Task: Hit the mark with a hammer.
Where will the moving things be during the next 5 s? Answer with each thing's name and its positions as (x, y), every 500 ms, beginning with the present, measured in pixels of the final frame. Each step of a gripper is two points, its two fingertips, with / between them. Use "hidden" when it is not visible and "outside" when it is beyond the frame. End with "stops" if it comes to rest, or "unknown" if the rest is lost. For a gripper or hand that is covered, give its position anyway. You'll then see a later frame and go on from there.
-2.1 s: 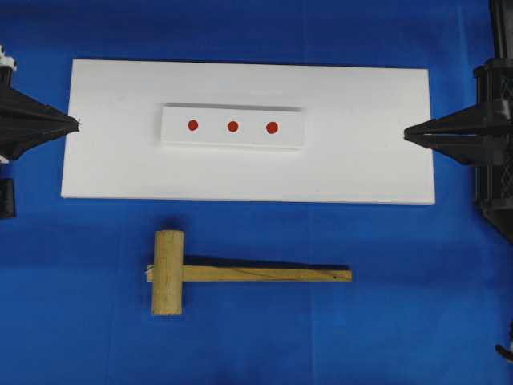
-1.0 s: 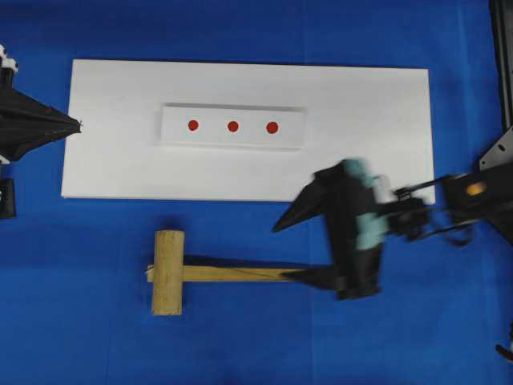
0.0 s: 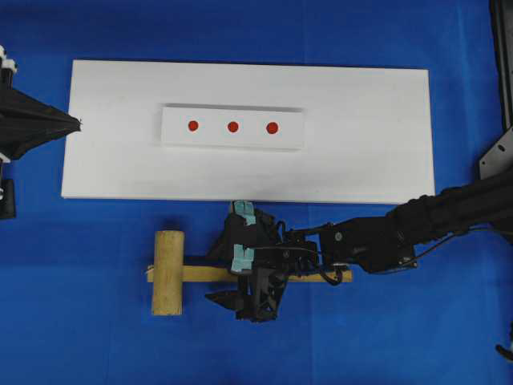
wooden hammer: (249, 274) (255, 272) (275, 235) (292, 189) (290, 119) (280, 117) (276, 107) (275, 105) stops
left gripper: (81, 121)/(81, 129) (79, 119)/(79, 127) (79, 119)/(79, 127) (79, 119)/(79, 127) (79, 113)/(79, 120) (80, 98)/(80, 114) (85, 82)/(84, 129) (132, 75)/(132, 120) (175, 73)/(179, 110) (189, 77)/(193, 107) (188, 80)/(192, 108)
right gripper: (205, 257)/(205, 296) (213, 261)/(214, 281) (228, 224)/(229, 245) (240, 178)/(242, 199) (236, 109)/(237, 131) (222, 105)/(227, 129) (217, 99)/(227, 123) (215, 95)/(225, 120) (214, 95)/(224, 120) (215, 94)/(224, 119) (221, 87)/(228, 118)

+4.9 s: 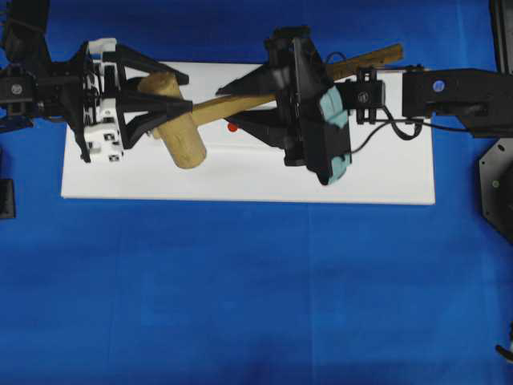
wooden hammer: (274, 101) (266, 109) (263, 109) (260, 118) (258, 122) (265, 123) (284, 116) (287, 108) (280, 113) (298, 101) (313, 104)
left gripper: (189, 79)/(193, 106) (182, 85)/(186, 117) (181, 89)/(184, 124) (183, 100)/(184, 137) (184, 105)/(184, 142) (171, 99)/(171, 144) (130, 89)/(129, 147) (96, 90)/(95, 149) stops
right gripper: (216, 92)/(224, 119) (239, 64)/(243, 116) (253, 76)/(253, 125) (240, 101)/(240, 130) (234, 115)/(233, 132) (245, 117)/(243, 132) (271, 111)/(267, 126) (277, 105)/(271, 120) (272, 111)/(266, 125) (291, 101)/(283, 116) (306, 104)/(297, 119)

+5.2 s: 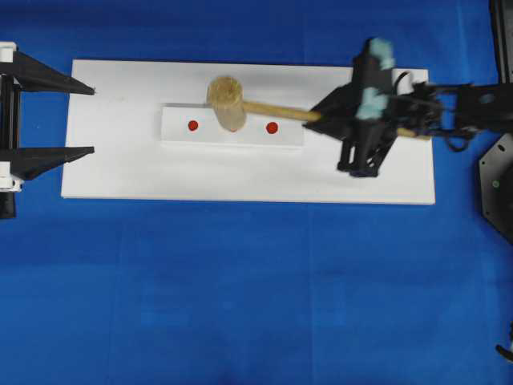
wooden hammer: (319, 111) (327, 116) (352, 106) (363, 113) (355, 122) (318, 126) (280, 130) (263, 132) (262, 131) stops
left gripper: (95, 91)/(95, 150) (95, 91)/(95, 150) (95, 91)/(95, 150) (95, 91)/(95, 150) (95, 91)/(95, 150) (98, 91)/(99, 149) (101, 91)/(102, 148) (124, 92)/(126, 147) (163, 94)/(167, 145) (181, 99)/(185, 141) (191, 103)/(193, 137)
right gripper: (310, 111)/(302, 125) (321, 114)/(313, 130) (342, 105)/(333, 121) (353, 113)/(345, 129) (346, 121)/(338, 136) (309, 124)/(303, 140) (273, 128)/(268, 143) (257, 129)/(252, 144) (256, 128)/(251, 142) stops

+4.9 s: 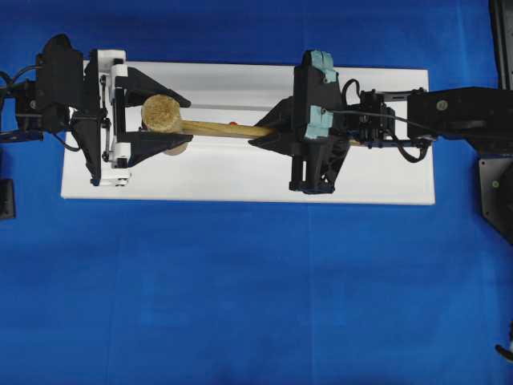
wooden hammer: (260, 128) (260, 128) (260, 136) (263, 138) (263, 140) (263, 141) (266, 140) (304, 137) (300, 172) (280, 219) (259, 261)
left gripper: (191, 103)/(193, 137) (191, 103)/(193, 137) (188, 109)/(193, 137) (189, 119)/(195, 131) (191, 125)/(196, 128) (191, 124)/(196, 127) (185, 118)/(198, 129) (162, 97)/(172, 128) (151, 90)/(160, 130) (147, 90)/(153, 133) (143, 89)/(148, 137)
right gripper: (254, 126)/(248, 142) (254, 126)/(248, 142) (249, 112)/(249, 155) (248, 112)/(250, 158) (243, 120)/(247, 150) (242, 124)/(247, 144) (244, 126)/(248, 145) (282, 128)/(282, 147) (280, 162)/(278, 182) (263, 207)/(261, 226) (244, 248)/(242, 267)

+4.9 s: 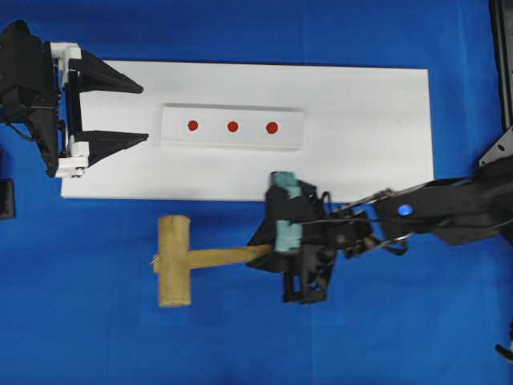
wooden hammer: (263, 258) (246, 269) (244, 273) stops
left gripper: (143, 89)/(148, 136) (138, 89)/(144, 137) (135, 87)/(141, 134) (135, 85)/(141, 132) (134, 84)/(140, 131) (125, 82)/(130, 131) (116, 81)/(120, 130) (87, 86)/(91, 137) (67, 91)/(71, 142) (63, 91)/(67, 143) (63, 92)/(67, 143)
right gripper: (248, 245)/(246, 264) (234, 259)/(231, 278) (236, 264)/(231, 283) (238, 262)/(236, 285) (249, 251)/(251, 285) (304, 186)/(303, 227) (359, 120)/(354, 169) (405, 110)/(401, 160) (411, 114)/(407, 162) stops

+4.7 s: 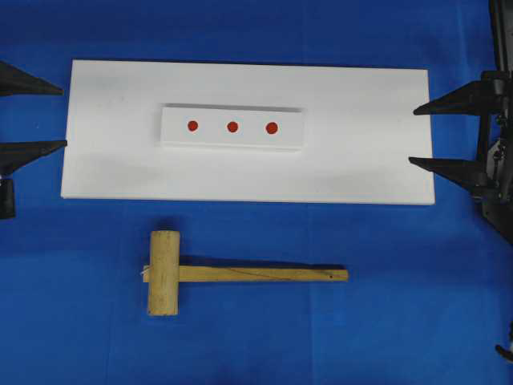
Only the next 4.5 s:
left gripper: (63, 91)/(67, 143) (63, 92)/(67, 143) (64, 93)/(67, 143) (64, 93)/(67, 143) (64, 93)/(67, 143) (64, 93)/(67, 143) (64, 93)/(67, 143) (59, 101)/(62, 148) (56, 102)/(59, 149) (58, 111)/(58, 160)
right gripper: (414, 112)/(409, 159) (414, 112)/(409, 159) (414, 111)/(409, 158) (414, 111)/(409, 158) (414, 111)/(409, 158) (414, 111)/(409, 158) (414, 111)/(409, 158) (423, 100)/(414, 146) (425, 95)/(415, 141) (419, 104)/(412, 150)

